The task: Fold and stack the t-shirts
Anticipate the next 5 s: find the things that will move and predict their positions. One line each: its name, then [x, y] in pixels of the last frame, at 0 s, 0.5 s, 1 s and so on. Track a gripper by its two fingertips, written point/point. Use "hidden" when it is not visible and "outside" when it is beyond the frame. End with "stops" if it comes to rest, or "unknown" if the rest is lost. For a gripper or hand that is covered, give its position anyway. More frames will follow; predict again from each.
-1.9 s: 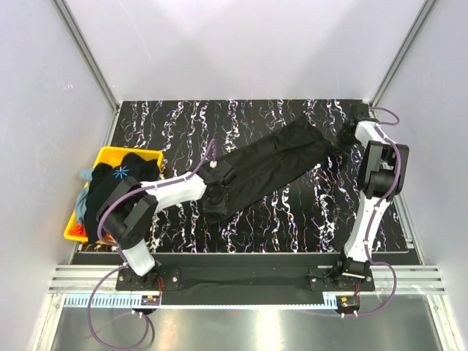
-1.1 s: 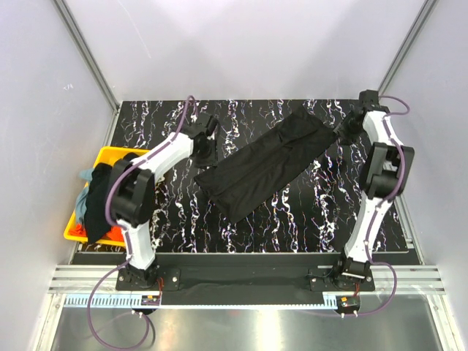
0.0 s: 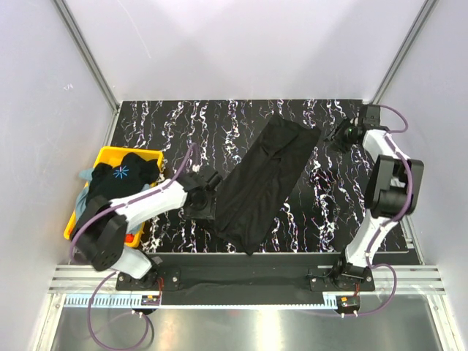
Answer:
black t-shirt: [262, 184] [262, 184] [266, 177] [270, 170] [270, 170] [266, 189] [265, 189] [267, 182] [270, 176] stops
left gripper: [212, 219]/[186, 218] [216, 190]/[192, 189] [216, 178]/[190, 177] [218, 182]/[191, 181] [221, 193]/[202, 193] [224, 232]/[205, 230] [224, 226]/[201, 225] [222, 199]/[198, 199] [225, 200]/[203, 199] [227, 204]/[204, 205] [227, 209]/[200, 210]
right gripper: [325, 140]/[341, 152] [320, 133]/[330, 141] [319, 124]/[325, 131] [315, 136]/[327, 148] [288, 195]/[306, 205] [293, 169]/[310, 177] [286, 149]/[300, 153] [283, 136]/[297, 139] [290, 137]/[308, 143] [282, 161]/[305, 166] [258, 207]/[282, 210]

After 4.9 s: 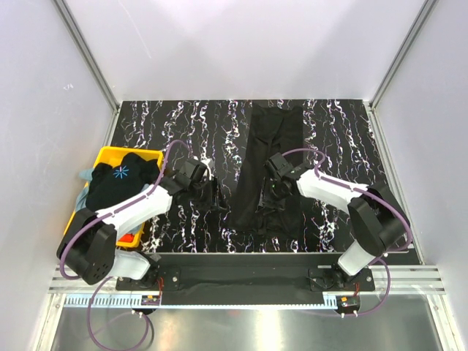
left gripper: [227, 209]/[200, 210] [227, 211]/[200, 211] [224, 212]/[197, 212] [223, 213]/[196, 213] [230, 219]/[207, 218] [234, 221]/[211, 219] [238, 221]/[214, 220] [241, 221]/[217, 219] [241, 224]/[221, 221] [243, 229]/[224, 225] [246, 233]/[226, 230]
right gripper: [258, 207]/[282, 210] [255, 211]/[280, 213] [257, 211]/[278, 213] [259, 209]/[281, 211] [265, 210]/[288, 212] [270, 212]/[294, 215] [275, 214]/[298, 219] [274, 213]/[298, 219] [275, 224]/[299, 230] [285, 229]/[307, 240] [295, 231]/[315, 246]

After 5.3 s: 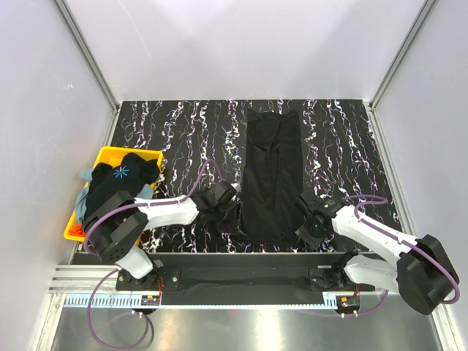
black t-shirt: [273, 178] [273, 178] [273, 178] [273, 175] [273, 165] [273, 157] [273, 151] stops
left gripper: [246, 234]/[225, 230] [243, 237]/[224, 232] [243, 237]/[229, 234] [245, 225]/[238, 222] [247, 192]/[243, 192] [249, 164]/[245, 164] [248, 152]/[244, 152] [248, 141]/[236, 143] [240, 154]/[220, 157] [240, 169]/[222, 173] [241, 173]/[228, 178]
right gripper: [296, 233]/[316, 248] [298, 232]/[316, 247] [299, 229]/[316, 244] [298, 216]/[314, 228] [298, 188]/[311, 195] [301, 163]/[310, 168] [299, 150]/[308, 155] [299, 141]/[311, 147] [299, 158]/[318, 165] [293, 175]/[312, 182] [291, 181]/[308, 185]

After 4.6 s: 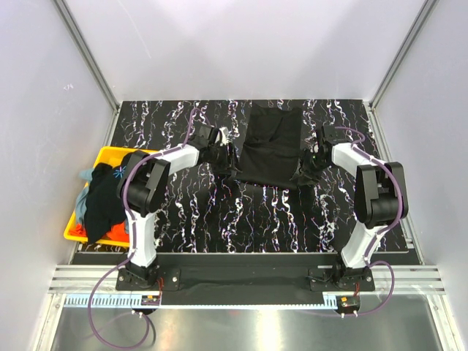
black t-shirt: [272, 148] [272, 148] [269, 161] [267, 171] stops
left gripper: [241, 173]/[224, 176] [241, 173]/[230, 178] [239, 189]/[230, 193] [237, 189]/[226, 192] [237, 169]/[222, 171] [238, 170]/[228, 171] [236, 169]/[232, 169] [235, 170]/[229, 172] [233, 165]/[220, 169] [233, 194]/[212, 200] [239, 201]/[213, 209]
right gripper: [291, 179]/[310, 185] [292, 182]/[308, 184] [292, 196]/[309, 199] [294, 192]/[313, 196] [296, 170]/[315, 174] [294, 170]/[309, 172] [291, 167]/[302, 168] [290, 164]/[303, 166] [294, 158]/[312, 164] [301, 194]/[317, 211] [294, 201]/[311, 219]

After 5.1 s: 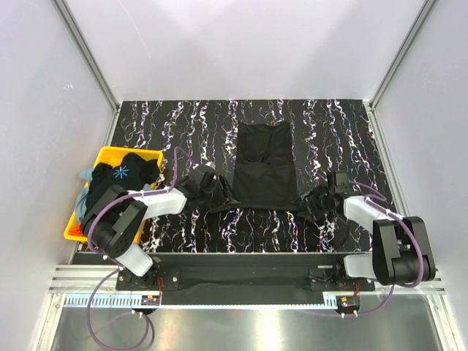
black t-shirt: [265, 168] [265, 168] [265, 168] [265, 168] [265, 168] [265, 169] [265, 176] [266, 168] [267, 155] [268, 144] [260, 138]
left gripper: [241, 203]/[214, 211] [240, 203]/[214, 211] [239, 203]/[215, 211] [238, 204]/[217, 211] [235, 207]/[223, 211] [232, 209]/[228, 211] [232, 208]/[228, 210] [233, 175]/[230, 177] [235, 135]/[232, 136] [235, 125]/[230, 128] [223, 125]/[213, 136]
right gripper: [292, 202]/[309, 220] [292, 203]/[309, 219] [296, 208]/[309, 217] [296, 208]/[308, 216] [297, 208]/[307, 215] [301, 207]/[307, 211] [310, 204]/[313, 208] [307, 168]/[310, 171] [303, 131]/[307, 133] [296, 114]/[301, 118] [291, 117]/[304, 127]

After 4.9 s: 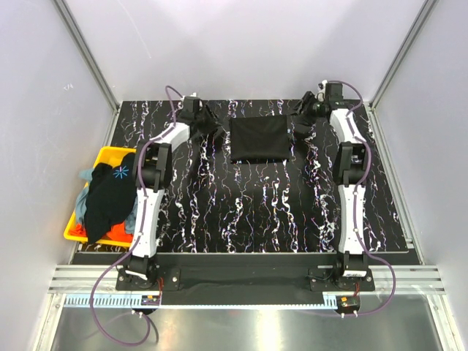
black t-shirt: [260, 138] [260, 138] [260, 139] [261, 157] [262, 165] [262, 165] [263, 163] [263, 159] stops
left gripper: [221, 123]/[211, 134] [236, 142]/[221, 148] [233, 149]/[226, 151] [236, 161]/[222, 164] [238, 156]/[219, 158] [237, 146]/[221, 147] [235, 143]/[226, 144] [233, 140]/[227, 143] [232, 138]/[219, 142] [245, 148]/[229, 150] [244, 173]/[231, 172]
right gripper: [292, 114]/[304, 124] [288, 138]/[301, 145] [287, 151]/[295, 153] [286, 165]/[299, 170] [286, 157]/[302, 162] [286, 145]/[301, 147] [285, 141]/[295, 143] [285, 137]/[293, 140] [287, 136]/[299, 142] [281, 145]/[295, 148] [279, 157]/[292, 158]

